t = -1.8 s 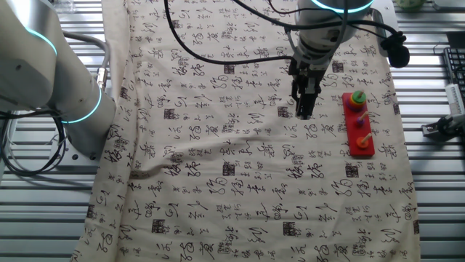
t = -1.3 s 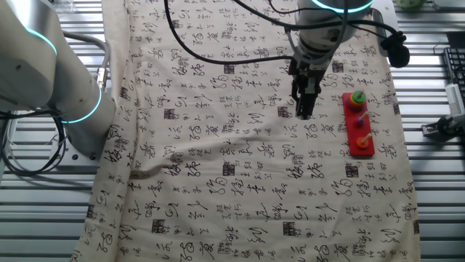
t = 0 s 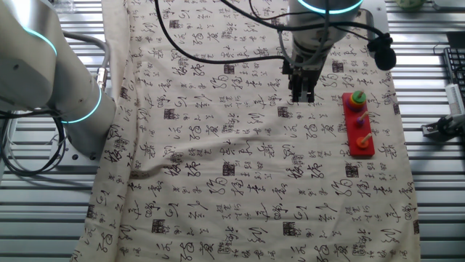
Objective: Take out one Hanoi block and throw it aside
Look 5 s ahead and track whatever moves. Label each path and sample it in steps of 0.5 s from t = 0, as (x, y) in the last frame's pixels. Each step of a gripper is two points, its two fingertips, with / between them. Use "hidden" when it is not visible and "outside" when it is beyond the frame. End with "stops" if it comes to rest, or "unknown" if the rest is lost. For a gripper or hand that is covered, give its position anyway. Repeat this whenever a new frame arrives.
black robot gripper: (295, 101)/(310, 102) (295, 102)/(311, 102) (296, 102)/(311, 102) (296, 102)/(311, 102) (297, 104)/(313, 104) (311, 101)/(327, 101) (323, 97)/(340, 97) (330, 93)/(347, 92) (338, 88)/(354, 86) (343, 84)/(360, 82) (345, 87)/(362, 84)

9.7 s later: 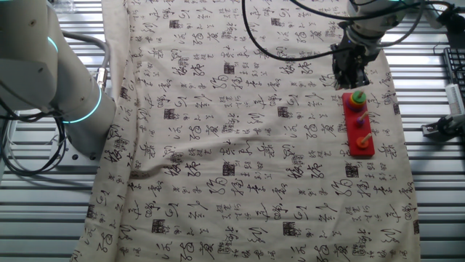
black robot gripper: (343, 87)/(362, 86) (342, 87)/(361, 85) (341, 87)/(360, 86) (343, 88)/(362, 87) (343, 88)/(362, 87) (343, 88)/(362, 87) (343, 88)/(362, 87) (343, 87)/(362, 87) (350, 85)/(368, 87) (357, 82)/(374, 85) (360, 81)/(376, 86)

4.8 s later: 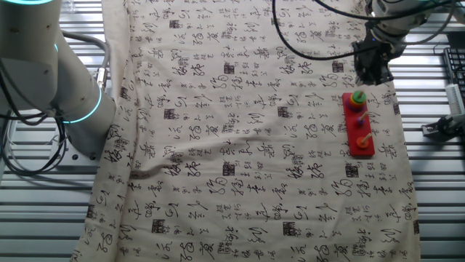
black robot gripper: (360, 81)/(376, 85) (359, 81)/(376, 86) (358, 80)/(374, 88) (358, 79)/(374, 89) (358, 79)/(374, 91) (357, 79)/(373, 93) (356, 80)/(372, 95) (355, 82)/(371, 96) (354, 84)/(370, 98) stops

